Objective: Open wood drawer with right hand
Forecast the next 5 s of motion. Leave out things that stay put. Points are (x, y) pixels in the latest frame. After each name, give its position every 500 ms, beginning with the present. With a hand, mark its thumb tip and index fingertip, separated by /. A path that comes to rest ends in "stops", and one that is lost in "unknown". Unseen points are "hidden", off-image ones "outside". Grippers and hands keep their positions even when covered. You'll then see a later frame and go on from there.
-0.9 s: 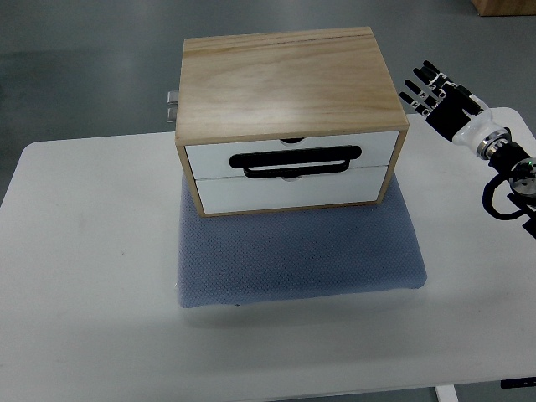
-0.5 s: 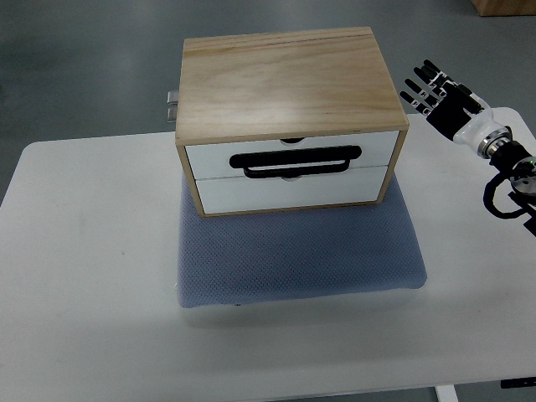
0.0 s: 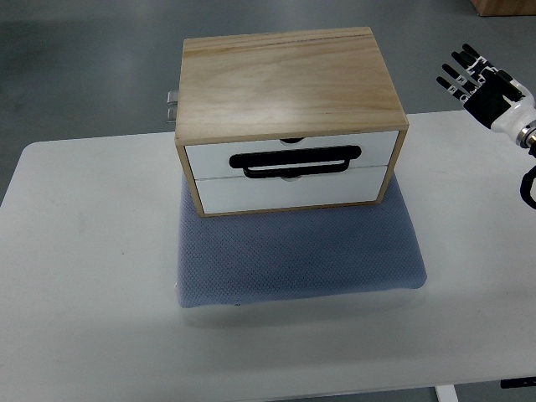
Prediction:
black and white robot hand: (484, 71)/(464, 45) (531, 47)/(510, 18) outside outside (444, 100)/(405, 23) (406, 152)/(350, 74) (369, 198)/(298, 120) (338, 215)/(267, 145) (331, 210)/(268, 148) (332, 205)/(276, 145) (332, 205)/(282, 146)

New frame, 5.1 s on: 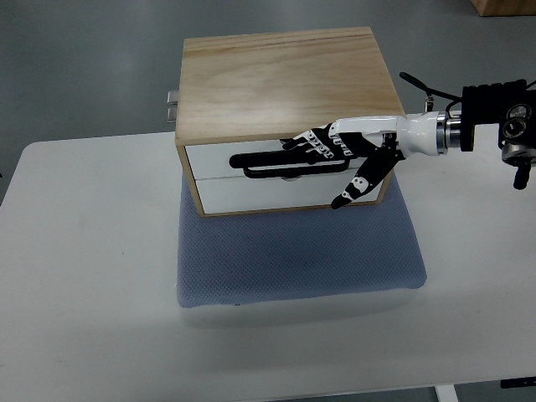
white-front wooden drawer with black handle: (292, 156) (292, 159) (291, 162) (293, 171) (296, 181) (298, 191) stops
black and white robot hand: (332, 206)/(283, 147) (333, 214)/(281, 155) (333, 222)/(280, 163) (338, 242)/(278, 183) (346, 265)/(281, 205) (356, 288)/(286, 225) (374, 277)/(299, 210) (413, 176)/(351, 108) (461, 33)/(442, 6) (469, 58)/(450, 37) (455, 75)/(433, 59)

